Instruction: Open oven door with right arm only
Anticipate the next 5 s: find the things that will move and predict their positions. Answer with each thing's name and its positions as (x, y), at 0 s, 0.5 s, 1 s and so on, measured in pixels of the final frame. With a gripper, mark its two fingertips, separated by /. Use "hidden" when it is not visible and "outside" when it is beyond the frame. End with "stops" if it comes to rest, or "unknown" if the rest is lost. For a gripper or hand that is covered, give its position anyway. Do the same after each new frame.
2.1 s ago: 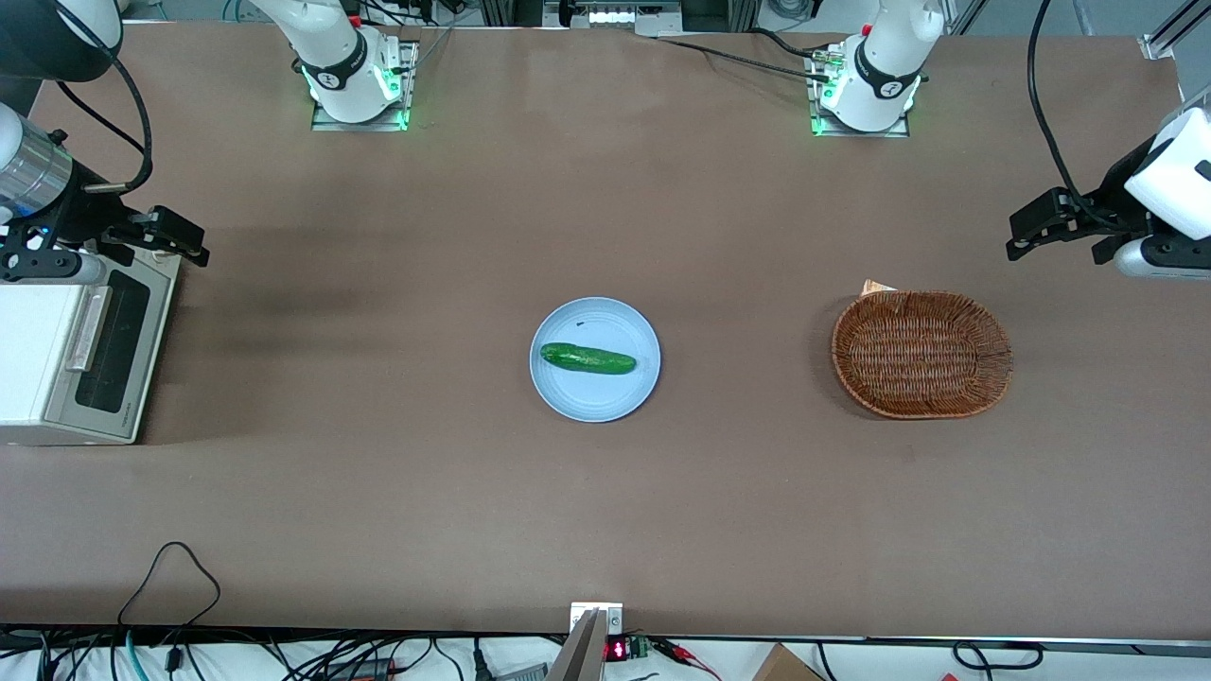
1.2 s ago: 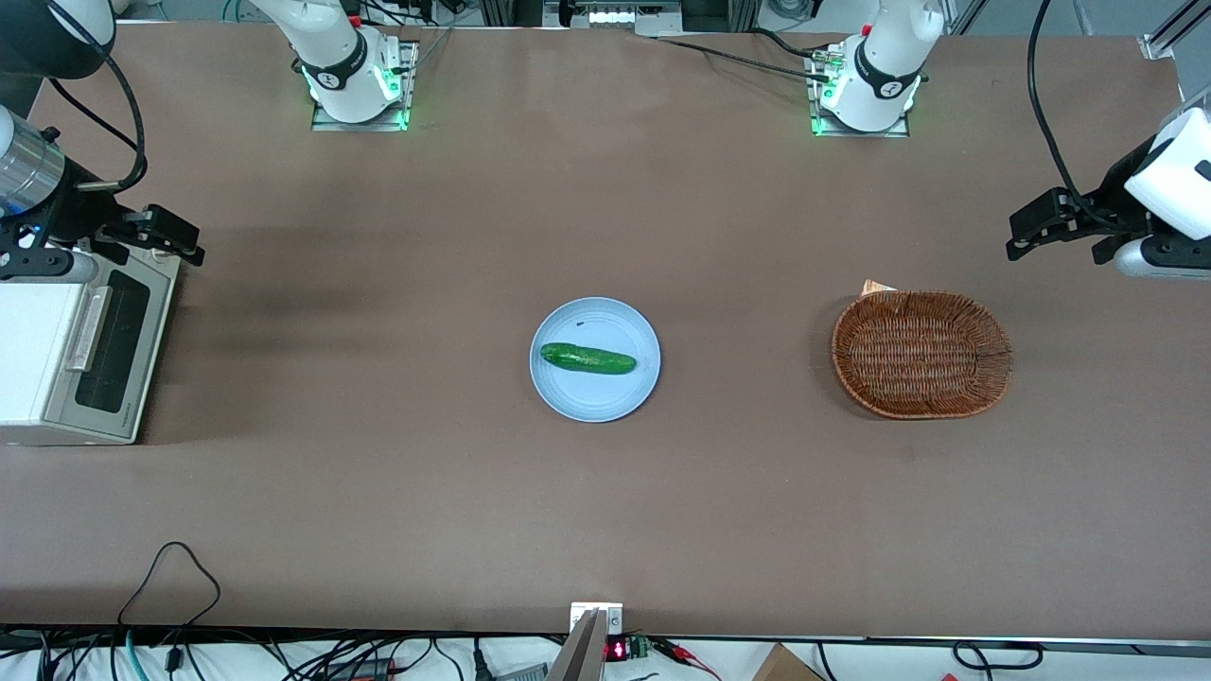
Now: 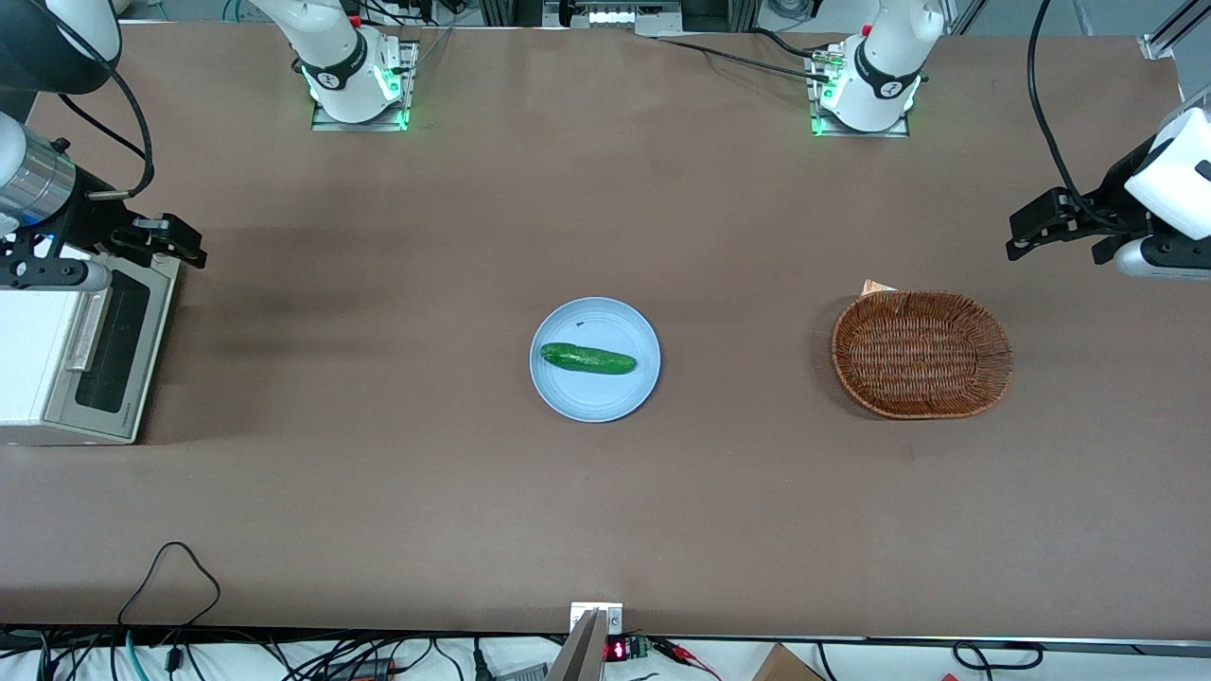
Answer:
gripper: (150, 261)/(201, 262) (176, 263)/(180, 263) (167, 250)/(168, 250) (118, 245)/(119, 245) (46, 277)/(48, 278) (53, 317)/(54, 318) (73, 334)/(74, 334) (71, 334)/(73, 335) (76, 338)/(78, 339) (83, 338)/(84, 339) (114, 341)/(116, 342)

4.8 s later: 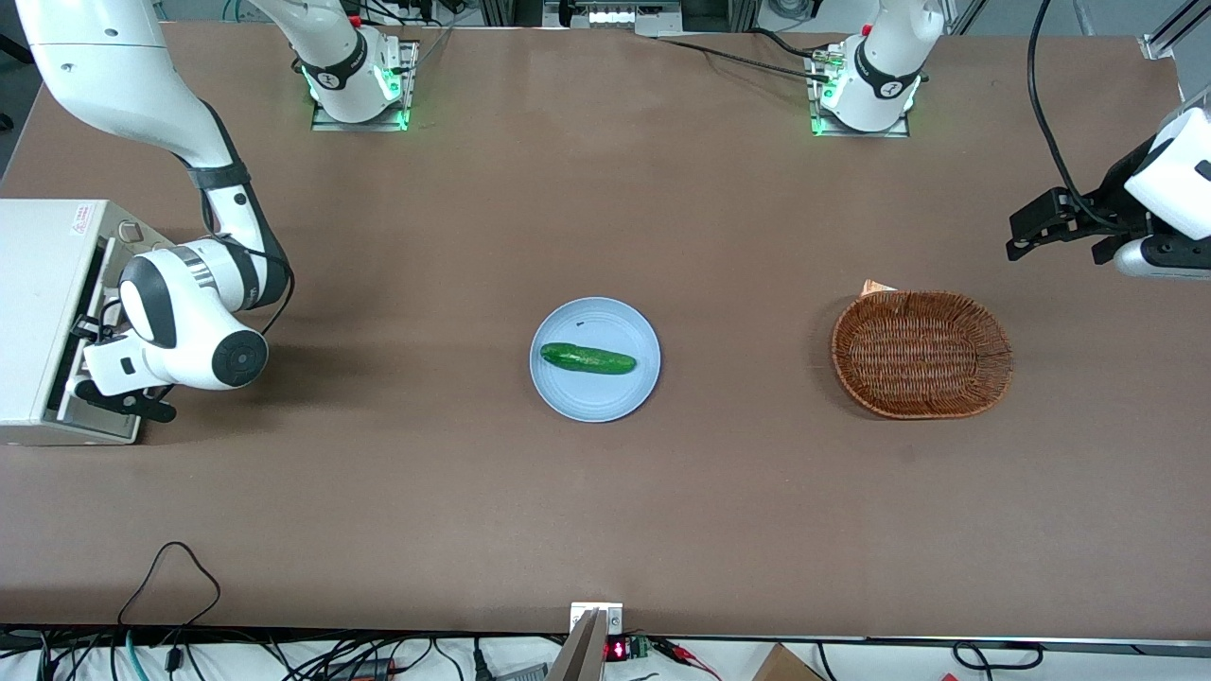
oven door: (117, 342) (138, 342) (155, 343) (166, 345) (175, 348) (184, 352) (189, 353) stops
gripper: (97, 339)/(99, 340) (148, 345)/(150, 346) (182, 350)/(184, 351) (208, 356)/(210, 356) (225, 356)/(227, 356) (234, 355)/(236, 356) (242, 351)/(244, 352) (259, 348)/(261, 349) (277, 354)/(293, 362) (222, 317)/(280, 339) (164, 292)/(227, 305)

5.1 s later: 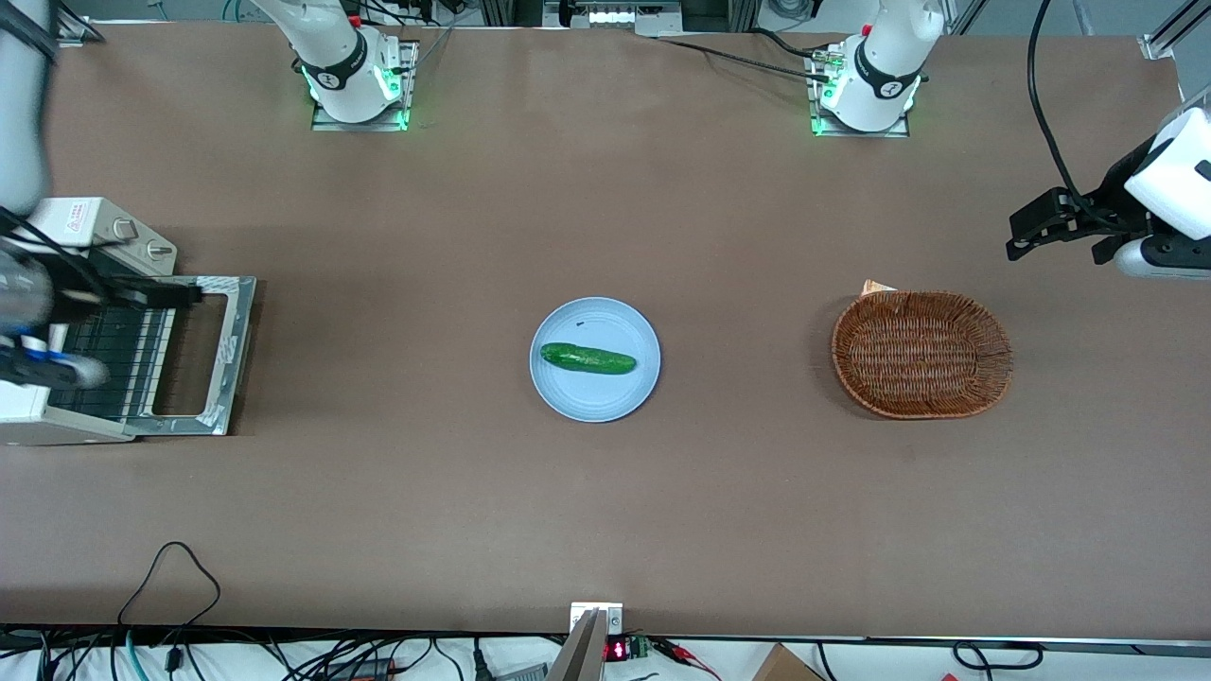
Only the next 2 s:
gripper: (138, 285)/(201, 294) (171, 292)/(238, 291) (174, 268)/(242, 266) (166, 267)/(231, 267) (161, 264)/(225, 265)

